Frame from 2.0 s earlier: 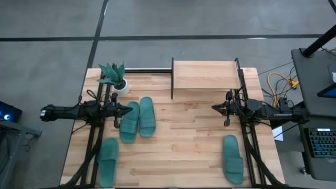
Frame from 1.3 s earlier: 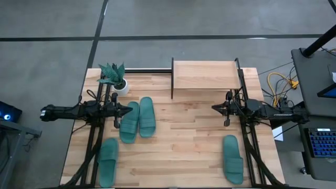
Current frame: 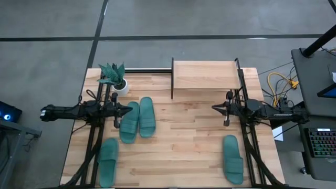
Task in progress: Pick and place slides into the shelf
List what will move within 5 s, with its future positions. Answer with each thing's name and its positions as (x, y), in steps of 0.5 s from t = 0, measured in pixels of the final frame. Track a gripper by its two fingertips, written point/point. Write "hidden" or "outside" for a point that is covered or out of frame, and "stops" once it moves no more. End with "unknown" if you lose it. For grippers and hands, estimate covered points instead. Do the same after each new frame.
robot's left gripper: (133, 110)/(133, 110) (133, 109)/(133, 109) (128, 104)/(128, 107) (132, 106)/(131, 113) (133, 112)/(131, 119) stops
robot's right gripper: (211, 107)/(211, 107) (212, 106)/(212, 105) (221, 103)/(221, 102) (202, 109)/(201, 103) (206, 125)/(205, 120) (214, 138)/(214, 134) (225, 164)/(226, 160) (226, 177)/(227, 173) (227, 158)/(228, 155) stops

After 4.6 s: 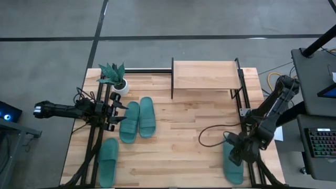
teal slide sandal: (233, 160) (233, 160) (233, 160) (232, 162) (226, 157) (217, 136) (215, 115) (205, 112) (191, 108) stops
robot's left gripper: (131, 110)/(130, 118) (131, 110)/(130, 118) (132, 111)/(130, 118) (132, 111)/(130, 118) (132, 111)/(130, 118) (131, 111)/(130, 118) (132, 111)/(131, 119) (143, 112)/(142, 119) (159, 111)/(159, 119) (168, 111)/(168, 119) (170, 108)/(169, 116)
robot's right gripper: (229, 157)/(232, 152) (229, 160)/(231, 155) (229, 164)/(230, 160) (228, 168)/(228, 165) (220, 163)/(220, 163) (205, 147)/(205, 146) (204, 117)/(205, 117) (192, 116)/(192, 116) (176, 115)/(176, 115) stops

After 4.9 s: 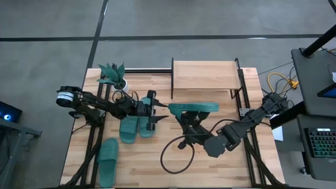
teal slide sandal: (193, 109) (191, 109) (189, 109) (188, 109) (184, 108) (172, 111) (167, 116) (166, 120) (167, 124) (167, 127) (169, 119)
robot's left gripper: (169, 107)/(169, 115) (172, 103)/(170, 115) (172, 98)/(172, 110) (174, 106)/(172, 114) (173, 107)/(173, 108) (160, 106)/(159, 107) (149, 112)/(149, 112) (150, 116)/(150, 116) (150, 122)/(149, 123) (152, 121)/(152, 122) (153, 116)/(153, 116)
robot's right gripper: (176, 116)/(176, 116) (176, 116)/(176, 116) (175, 118)/(175, 118) (173, 118)/(173, 118) (174, 119)/(175, 117) (188, 131)/(191, 126) (200, 156)/(203, 153) (193, 154)/(191, 156) (191, 140)/(188, 142) stops

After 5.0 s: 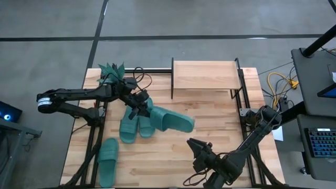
teal slide sandal: (169, 119) (168, 121) (168, 124) (168, 127) (169, 129) (168, 126) (169, 128) (170, 124) (175, 108) (190, 75) (204, 62)
robot's left gripper: (153, 116)/(153, 116) (151, 118)/(151, 119) (151, 121)/(151, 121) (153, 123)/(153, 123) (153, 122)/(153, 122) (156, 117)/(153, 120) (152, 108)/(149, 113) (143, 96)/(141, 102) (137, 99)/(136, 104) (138, 105)/(137, 110) (140, 107)/(138, 112)
robot's right gripper: (190, 138)/(187, 140) (190, 138)/(188, 140) (190, 134)/(187, 136) (187, 129)/(184, 130) (185, 133)/(183, 133) (184, 133)/(184, 133) (188, 136)/(188, 136) (189, 134)/(190, 134) (192, 121)/(193, 120) (200, 91)/(202, 89) (210, 78)/(212, 76)

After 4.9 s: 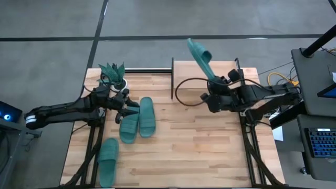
teal slide sandal: (203, 61) (209, 66) (213, 72) (218, 73) (221, 72) (222, 70) (208, 75) (190, 96) (167, 121) (167, 165) (180, 158)
robot's right gripper: (209, 77)/(211, 75) (213, 81)/(214, 80) (217, 86)/(218, 84) (223, 85)/(224, 83) (227, 83)/(228, 82) (226, 83)/(227, 82) (215, 90)/(217, 89) (204, 108)/(205, 106) (193, 134)/(193, 131) (192, 165)/(192, 162) (203, 168)/(203, 167)

